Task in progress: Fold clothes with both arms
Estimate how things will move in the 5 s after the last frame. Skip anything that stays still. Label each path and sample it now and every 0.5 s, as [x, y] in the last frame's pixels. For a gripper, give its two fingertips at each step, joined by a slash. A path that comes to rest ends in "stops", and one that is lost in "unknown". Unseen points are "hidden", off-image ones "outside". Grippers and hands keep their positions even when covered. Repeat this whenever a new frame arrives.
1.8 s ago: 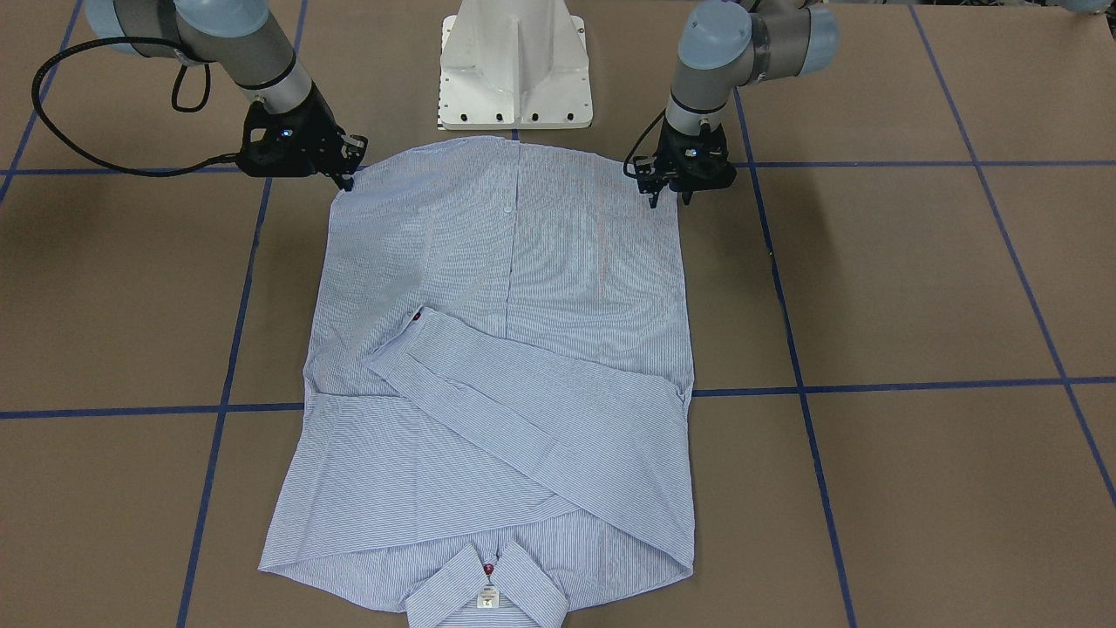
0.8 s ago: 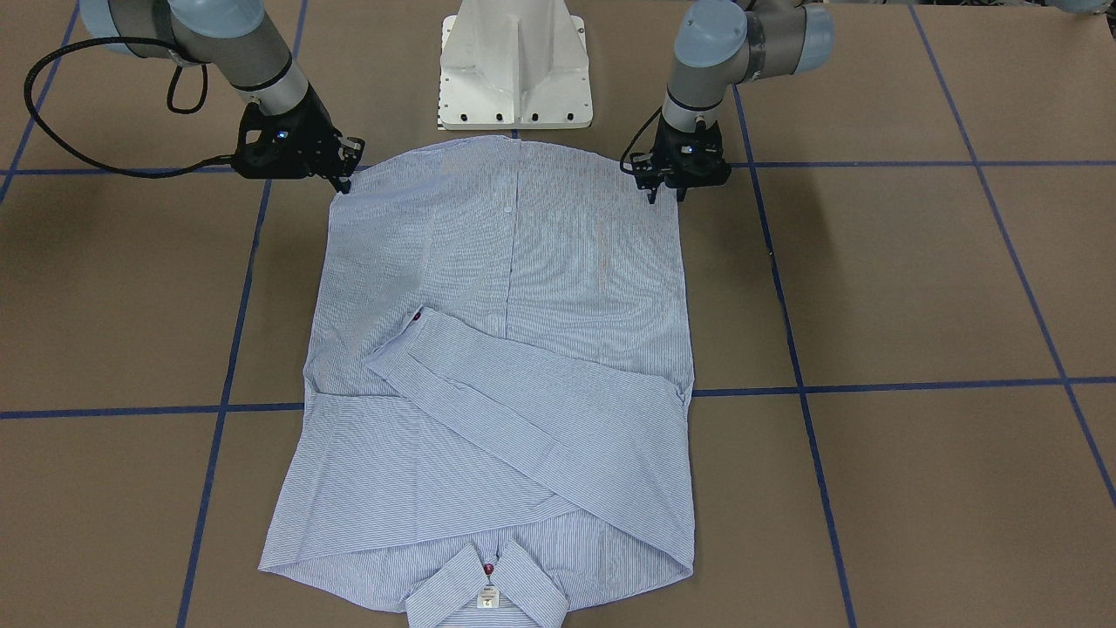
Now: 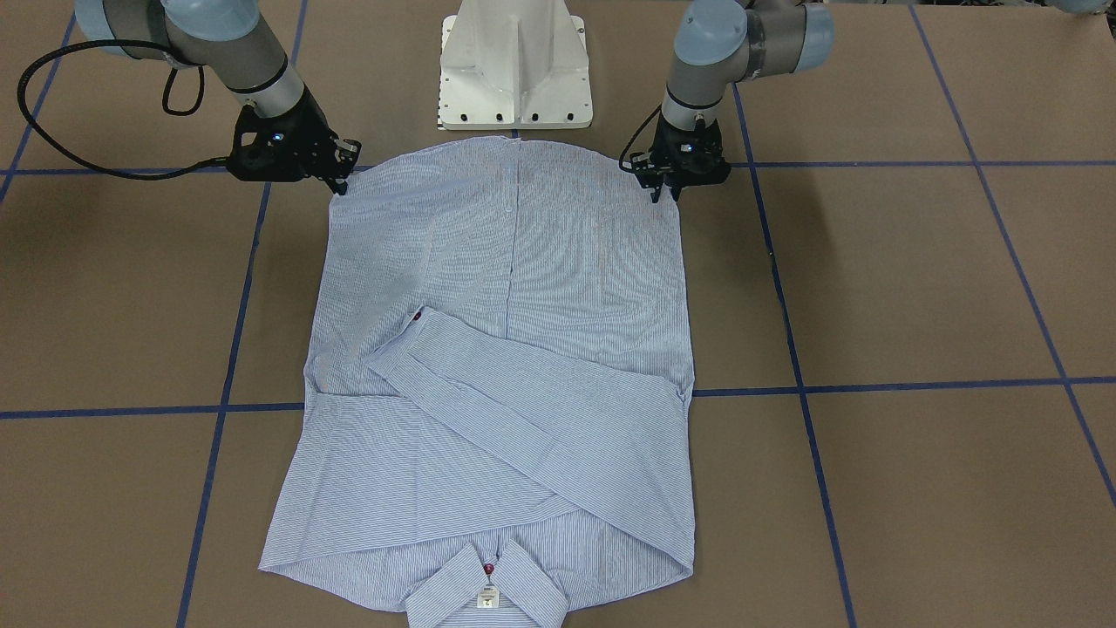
light blue striped shirt: [493, 379] [493, 379] [493, 375] [493, 372] [493, 379] [493, 387] [495, 389] [500, 378] [503, 352] [506, 324] [509, 296]
robot's left gripper: [672, 199]/[654, 200] [667, 198]/[659, 199] [663, 194]/[663, 194] [666, 178]/[666, 178] [678, 191]/[677, 191] [677, 193]/[677, 193] [665, 168]/[664, 168] [665, 142]/[664, 142] [660, 118]/[659, 118] [656, 82]/[656, 82] [648, 62]/[647, 62]
robot's right gripper: [342, 190]/[342, 190] [342, 191]/[341, 191] [340, 191]/[340, 191] [330, 192]/[330, 192] [325, 195]/[325, 195] [320, 198]/[320, 198] [320, 190]/[319, 190] [321, 155]/[321, 155] [308, 118]/[308, 118] [306, 99]/[306, 99] [303, 78]/[302, 78]

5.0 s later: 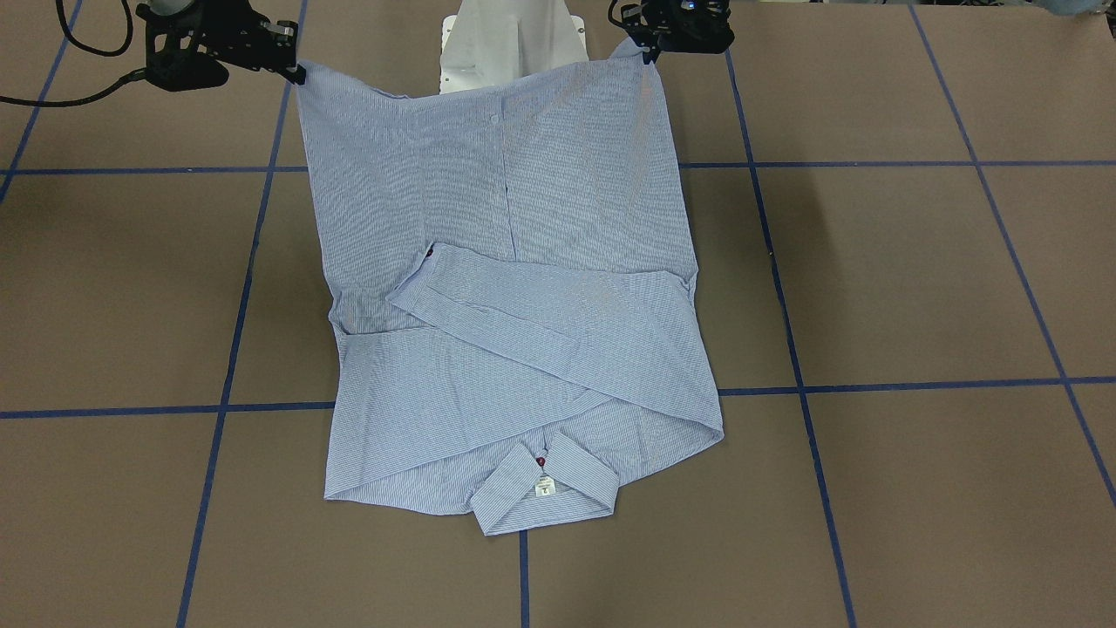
light blue striped shirt: [509, 293] [509, 292] [512, 299] [516, 323] [519, 355] [520, 362] [521, 367] [520, 373] [518, 379] stops
robot's left gripper: [647, 60]/[647, 60] [646, 59]/[645, 59] [656, 94]/[655, 94] [665, 157]/[665, 157] [698, 212]/[698, 212] [701, 247]/[701, 247] [713, 259]/[712, 259] [725, 263]/[725, 264] [719, 296]/[719, 296] [737, 350]/[736, 350] [731, 386]/[730, 386]
robot's right gripper: [302, 77]/[302, 77] [302, 81]/[302, 81] [304, 128]/[304, 128] [299, 184]/[299, 184] [298, 236]/[297, 236] [292, 283]/[292, 283] [282, 320]/[281, 320] [275, 344]/[274, 344] [283, 376]/[282, 376] [293, 405]/[292, 405] [300, 432]/[300, 431]

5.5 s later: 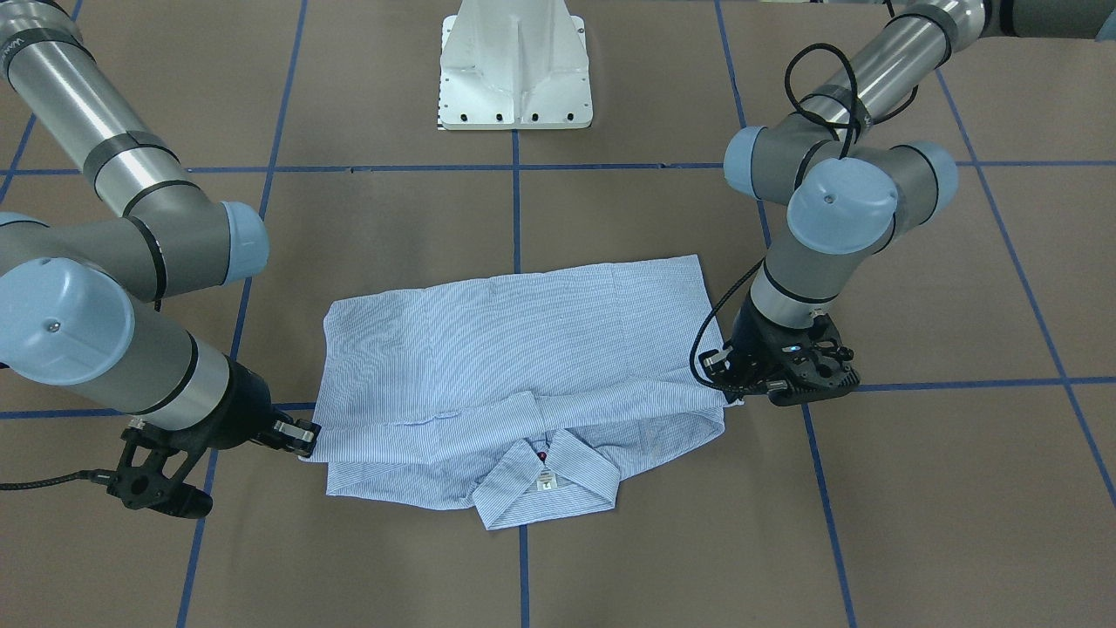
robot's left gripper: [730, 397]/[729, 398] [736, 397]/[721, 399] [770, 361]/[706, 367] [771, 328]/[704, 334] [766, 324]/[699, 329] [763, 320]/[696, 324] stops
robot's right gripper: [309, 446]/[309, 446] [330, 448]/[308, 443] [346, 420]/[284, 412] [363, 359]/[303, 356] [373, 331]/[315, 330] [371, 330]/[321, 329] [360, 333]/[331, 332] [349, 337]/[322, 336] [349, 334]/[323, 333] [341, 331]/[340, 331] [344, 298]/[343, 298]

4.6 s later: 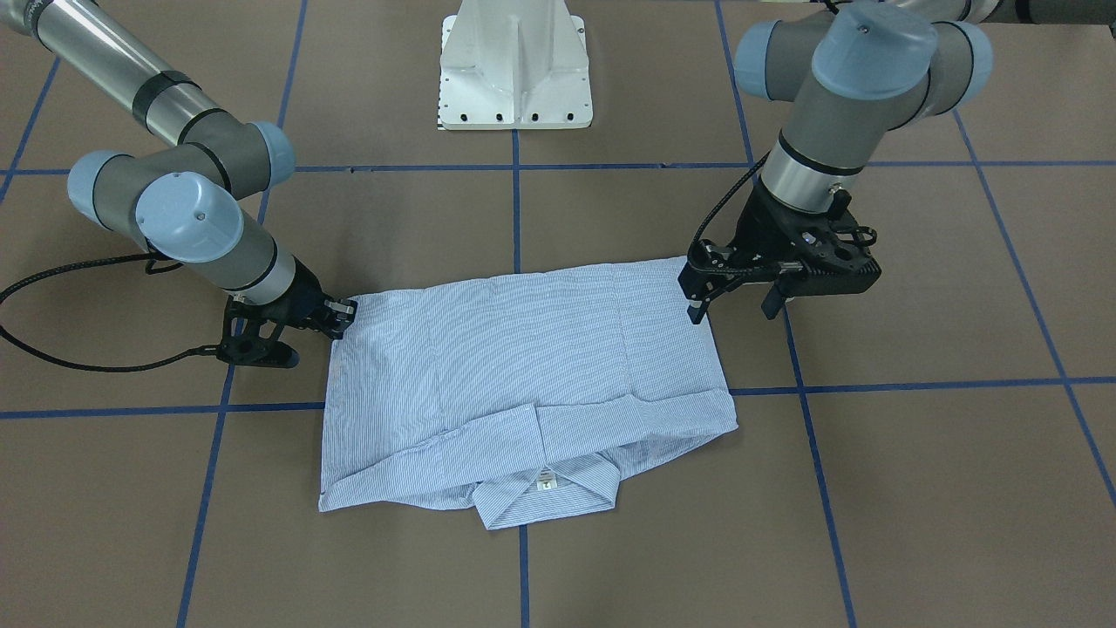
light blue striped shirt: [520, 386] [510, 372] [490, 345] [450, 297] [410, 250] [397, 229] [399, 225] stops
robot's left gripper: [764, 317]/[696, 320] [764, 316]/[696, 319] [764, 315]/[695, 318] [762, 313]/[694, 316] [766, 315]/[698, 319] [762, 312]/[693, 315] [705, 268]/[641, 268] [613, 186]/[560, 192] [595, 173]/[547, 182] [602, 191]/[560, 202] [607, 203]/[565, 214]
robot's right gripper: [343, 329]/[342, 329] [341, 281]/[340, 281] [330, 235]/[329, 235] [299, 158]/[298, 158] [293, 83]/[292, 83] [304, 56]/[302, 56] [326, 99]/[284, 92] [322, 144]/[273, 140] [328, 160]/[277, 158] [328, 162]/[278, 161] [327, 170]/[276, 167]

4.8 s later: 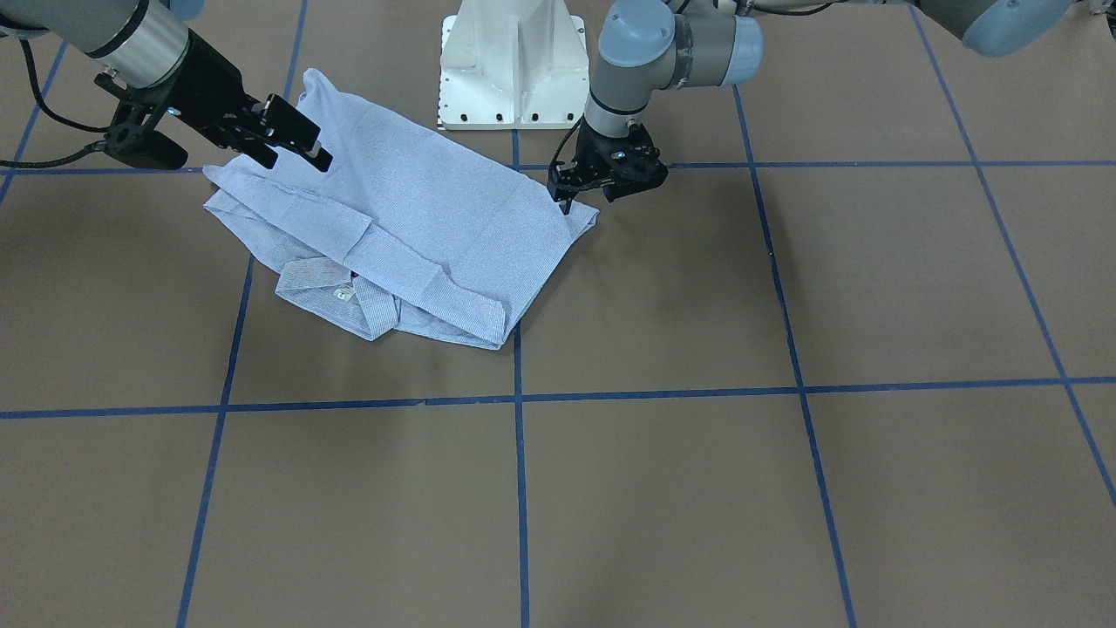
light blue striped shirt: [401, 220] [401, 220] [401, 220] [401, 220] [420, 240] [439, 262] [458, 300] [476, 338] [489, 364] stops
robot's left gripper: [606, 200]/[564, 211] [604, 205]/[566, 215] [596, 209]/[573, 215] [585, 211]/[580, 212] [594, 233]/[594, 233] [604, 324]/[603, 324] [601, 427]/[601, 427] [606, 493]/[605, 493] [606, 509]/[600, 509] [629, 497]/[575, 500] [703, 416]/[638, 413]
robot's right gripper: [327, 166]/[277, 163] [326, 172]/[275, 170] [324, 175]/[274, 173] [323, 180]/[272, 177] [319, 186]/[267, 183] [316, 191]/[265, 187] [311, 195]/[259, 191] [307, 196]/[256, 192] [306, 201]/[254, 199] [319, 215]/[261, 221] [390, 256]/[327, 260]

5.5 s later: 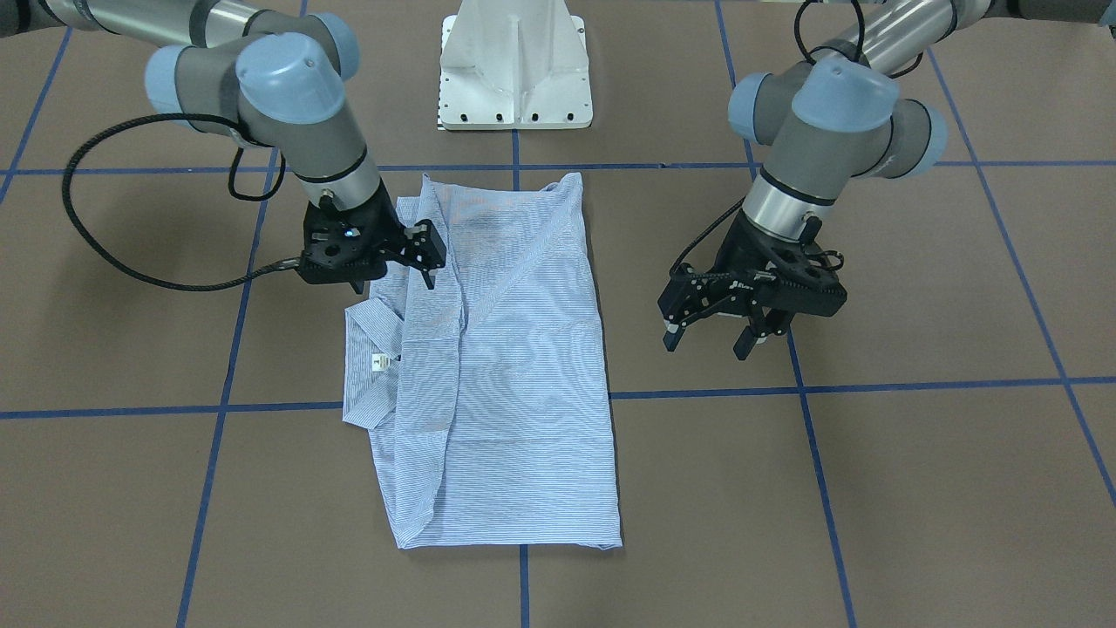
robot's left gripper: [737, 345]/[673, 334] [743, 326]/[680, 314] [740, 325]/[677, 313] [738, 325]/[675, 313] [737, 325]/[674, 313] [735, 325]/[673, 313] [733, 326]/[671, 314] [729, 325]/[667, 313] [723, 324]/[660, 312] [720, 320]/[658, 308] [685, 276]/[627, 264]
robot's right gripper: [443, 293]/[379, 298] [483, 316]/[420, 321] [477, 312]/[416, 315] [466, 310]/[406, 313] [463, 311]/[403, 314] [457, 316]/[398, 319] [435, 324]/[373, 328] [388, 322]/[324, 326] [328, 316]/[262, 319] [334, 298]/[264, 304] [369, 230]/[297, 241]

